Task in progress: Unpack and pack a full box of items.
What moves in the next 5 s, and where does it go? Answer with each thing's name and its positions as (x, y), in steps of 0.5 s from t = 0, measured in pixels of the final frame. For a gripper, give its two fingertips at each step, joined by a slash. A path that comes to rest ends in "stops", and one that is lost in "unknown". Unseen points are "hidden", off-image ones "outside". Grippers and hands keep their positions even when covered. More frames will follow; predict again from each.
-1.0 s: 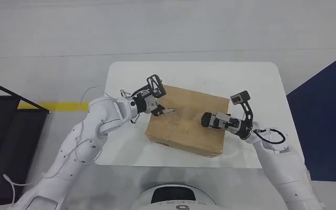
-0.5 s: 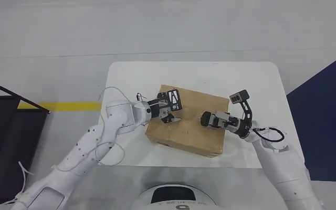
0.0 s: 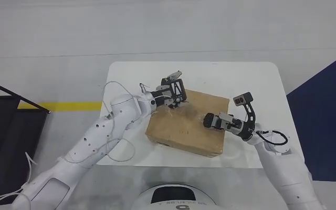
clear tape strip: (200, 114) (200, 116) (203, 117) (203, 116) (197, 112) (192, 109) (189, 113) stops
robot's left gripper: (177, 69)/(188, 102) (172, 78)/(180, 111) (187, 85)/(191, 117) (195, 78)/(198, 112) (190, 57)/(200, 93) (150, 56)/(170, 88) (119, 75)/(143, 96) (133, 88)/(119, 81) (143, 96)/(142, 91) (149, 99)/(151, 95) (148, 99)/(148, 99)
robot's right gripper: (220, 114)/(203, 118) (222, 116)/(205, 120) (222, 119)/(205, 122) (215, 113)/(203, 115) (217, 113)/(203, 116) (210, 109)/(197, 112) (202, 105)/(191, 110) (197, 106)/(188, 110) (194, 106)/(187, 110) (196, 107)/(188, 111) (197, 106)/(190, 110)

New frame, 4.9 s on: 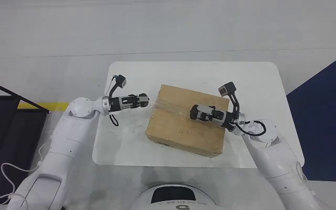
robot's left gripper: (149, 98)/(149, 98) (148, 102)/(148, 102) (150, 102)/(151, 102) (151, 102)/(151, 102) (151, 103)/(151, 103) (151, 104)/(151, 104) (141, 105)/(144, 100) (126, 104)/(125, 98) (119, 102)/(114, 96) (107, 95)/(97, 91) (112, 95)/(104, 91)
robot's right gripper: (198, 106)/(190, 110) (196, 105)/(189, 109) (197, 101)/(194, 109) (194, 102)/(195, 113) (180, 102)/(184, 113) (166, 100)/(174, 111) (156, 96)/(165, 108) (145, 94)/(156, 107) (134, 92)/(145, 98) (196, 87)/(192, 90) (248, 97)/(240, 108)

